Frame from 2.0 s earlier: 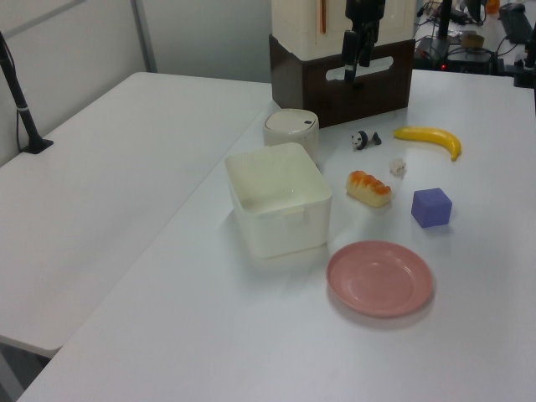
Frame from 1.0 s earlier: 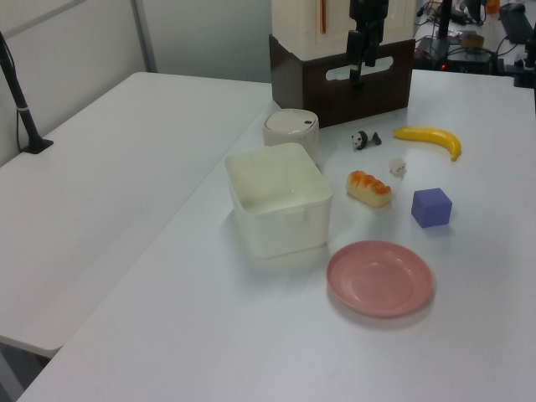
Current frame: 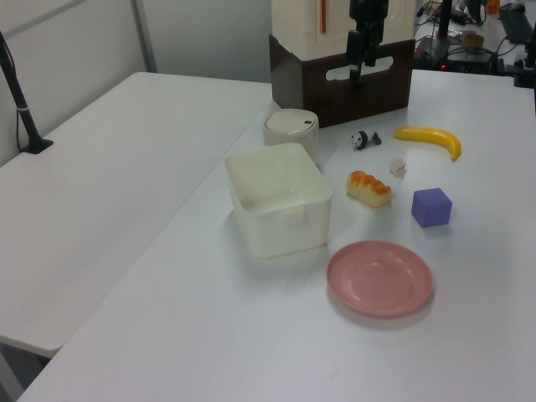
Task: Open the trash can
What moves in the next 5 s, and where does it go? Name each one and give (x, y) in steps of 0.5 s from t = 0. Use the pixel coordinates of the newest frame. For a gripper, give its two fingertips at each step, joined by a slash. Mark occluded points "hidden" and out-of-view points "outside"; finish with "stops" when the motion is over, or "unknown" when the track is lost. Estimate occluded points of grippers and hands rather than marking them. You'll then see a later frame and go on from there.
gripper: (370, 67)/(356, 80) (370, 67)/(356, 80) (370, 67)/(356, 80) (371, 66)/(356, 79) (374, 71)/(362, 85) (358, 79)/(356, 81) (315, 90)/(315, 91) (307, 116)/(306, 116) (311, 113)/(310, 113) (313, 119)/(312, 119) (312, 120)/(312, 120)

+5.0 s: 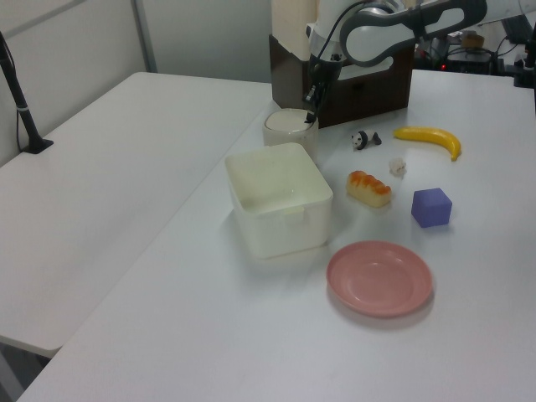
gripper: (312, 120)/(312, 120) (312, 119)/(312, 120) (307, 113)/(307, 113) (306, 108)/(306, 108) (307, 113)/(306, 113) (308, 118)/(308, 118) (309, 119)/(309, 119) (301, 91)/(301, 91) (335, 40)/(335, 40) (366, 66)/(365, 67) (369, 76)/(365, 79)

